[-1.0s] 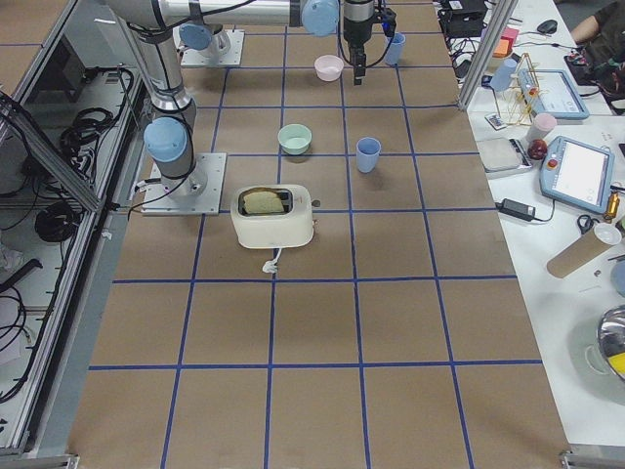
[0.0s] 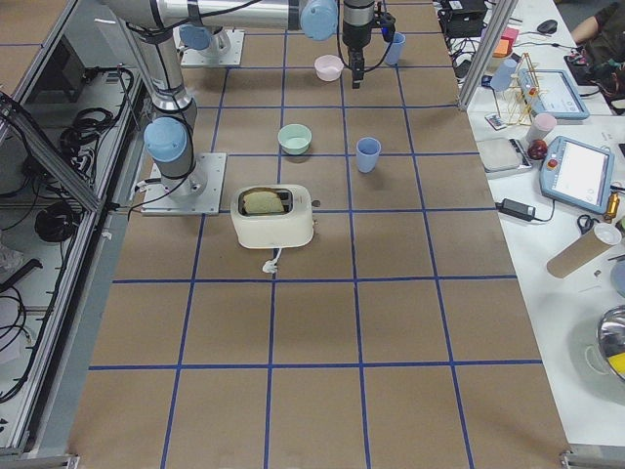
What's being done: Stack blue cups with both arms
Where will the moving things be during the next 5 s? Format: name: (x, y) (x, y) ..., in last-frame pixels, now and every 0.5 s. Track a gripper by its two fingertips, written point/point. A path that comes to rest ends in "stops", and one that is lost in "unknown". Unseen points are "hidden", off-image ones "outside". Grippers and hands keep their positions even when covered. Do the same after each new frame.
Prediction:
blue cup: (367, 154) (367, 154) (367, 154) (367, 154) (367, 154) (367, 154) (367, 154) (367, 154) (369, 151) (371, 144) (372, 124)
left gripper: (356, 88)/(356, 83) (356, 88)/(356, 83) (356, 89)/(356, 84) (356, 90)/(356, 85) (357, 98)/(357, 93) (360, 119)/(360, 114) (365, 138)/(365, 132) (371, 157)/(370, 150) (374, 161)/(374, 154) (376, 152)/(377, 147) (375, 128)/(377, 125)
right gripper: outside outside outside outside (395, 51)/(395, 46) (393, 52)/(393, 48) (384, 62)/(384, 57) (373, 74)/(373, 70) (363, 65)/(363, 61) (355, 37)/(356, 33) (350, 18)/(351, 14)

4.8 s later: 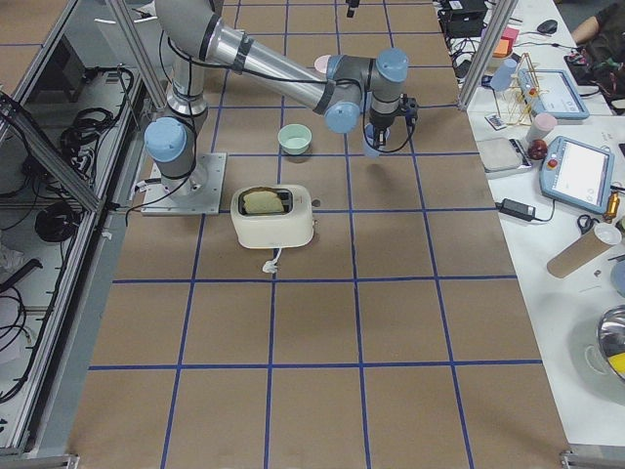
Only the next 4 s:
blue cup: (373, 140) (370, 88) (365, 64) (367, 71) (366, 77) (366, 82) stops
left gripper: (377, 146)/(379, 142) (369, 88)/(373, 87) (361, 63)/(365, 62) (364, 70)/(368, 69) (364, 75)/(369, 74) (371, 81)/(373, 77) (369, 83)/(369, 78) (363, 81)/(363, 76) (365, 78)/(365, 73)

